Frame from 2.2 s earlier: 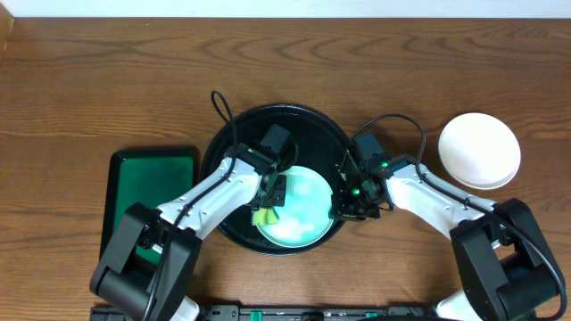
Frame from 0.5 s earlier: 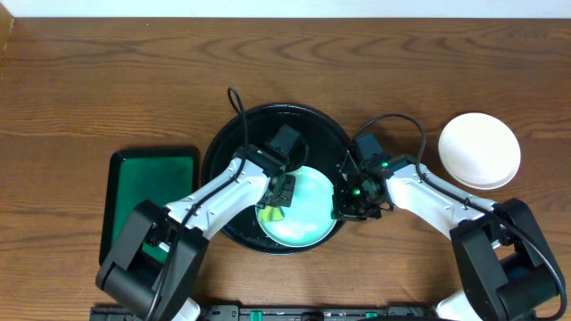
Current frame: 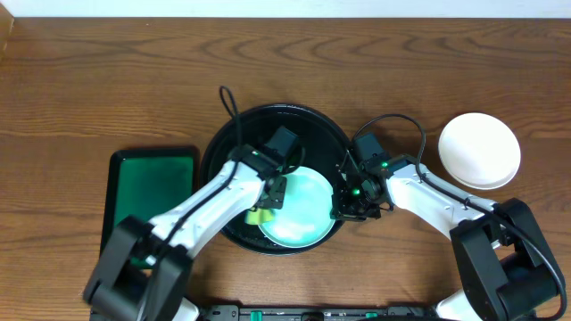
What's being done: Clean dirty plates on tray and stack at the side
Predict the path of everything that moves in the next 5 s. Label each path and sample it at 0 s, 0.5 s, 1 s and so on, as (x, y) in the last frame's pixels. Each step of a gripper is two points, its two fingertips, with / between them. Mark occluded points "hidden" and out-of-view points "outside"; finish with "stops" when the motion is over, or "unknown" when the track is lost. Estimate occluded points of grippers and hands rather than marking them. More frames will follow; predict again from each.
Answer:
mint green plate: (297, 207) (295, 207) (297, 202) (296, 190) hidden hidden (300, 150) (302, 151) (299, 151) (302, 148) (295, 149)
yellow-green sponge: (260, 212) (227, 209) (179, 208) (160, 208) (161, 208) (163, 208) (158, 213) stops
robot's left gripper: (257, 196)/(259, 196) (218, 191)/(220, 191) (153, 194)/(155, 193) (145, 199)/(147, 198) (138, 202)/(139, 200) (145, 199)/(146, 198) (146, 214)/(173, 195) stops
robot's right gripper: (333, 215)/(335, 215) (333, 215)/(334, 215) (334, 206)/(334, 206) (333, 174)/(333, 174) (326, 160)/(326, 160) (336, 141)/(336, 141) (325, 135)/(325, 135) (309, 134)/(309, 134) (308, 133)/(308, 133) (309, 132)/(309, 132) (303, 137)/(303, 137)

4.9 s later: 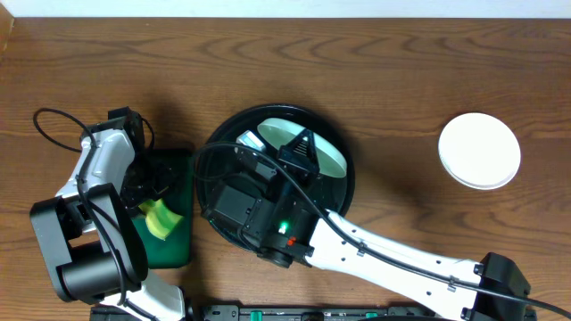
mint green plate: (302, 148) (264, 155) (375, 121) (423, 131) (471, 141) (485, 140) (481, 137) stops
white plate: (479, 151) (479, 151) (479, 151) (479, 151) (479, 151) (480, 145) (480, 141) stops
robot's left gripper: (145, 215)/(174, 195) (145, 215)/(174, 194) (145, 213)/(174, 193) (145, 213)/(174, 193) (145, 213)/(174, 193) (145, 213)/(174, 192) (145, 212)/(174, 192) (143, 209)/(172, 188) (127, 182)/(162, 161) (132, 183)/(179, 176) (117, 232)/(170, 231)
robot's right gripper: (308, 133)/(308, 133) (305, 138)/(305, 138) (418, 128)/(418, 128) (519, 149)/(519, 149) (534, 161)/(534, 161) (516, 172)/(516, 172) (486, 143)/(514, 177) (482, 143)/(513, 176) (490, 126)/(529, 158) (478, 122)/(531, 143) (473, 119)/(545, 118)

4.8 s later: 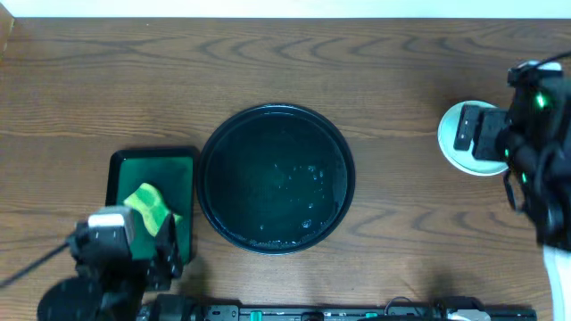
robot's left gripper: (121, 217)/(170, 215) (123, 256)/(176, 253) stops
robot's right gripper: (465, 111)/(530, 115) (477, 128)/(551, 127) (475, 135)/(547, 134) (475, 135)/(547, 134) (474, 137)/(547, 135) (494, 136)/(567, 142) (477, 156)/(517, 161) (467, 169)/(498, 169) (458, 168)/(487, 174) (438, 175)/(469, 188) (424, 179)/(466, 184)

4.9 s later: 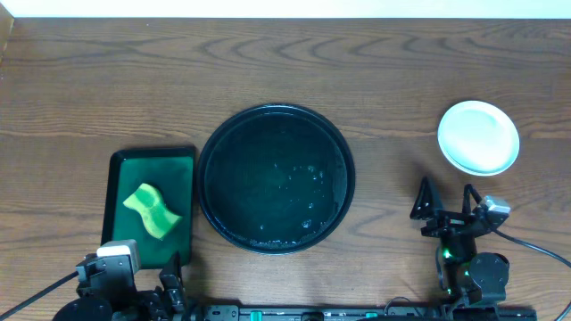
robot's left gripper: (124, 259)/(177, 255) (124, 259)/(177, 255) (124, 259)/(177, 255) (123, 259)/(177, 255) (123, 259)/(177, 255) (108, 211)/(165, 208) (147, 166)/(196, 166) (166, 180)/(208, 181) (171, 178)/(212, 180) (173, 183)/(213, 184) (173, 183)/(213, 184)

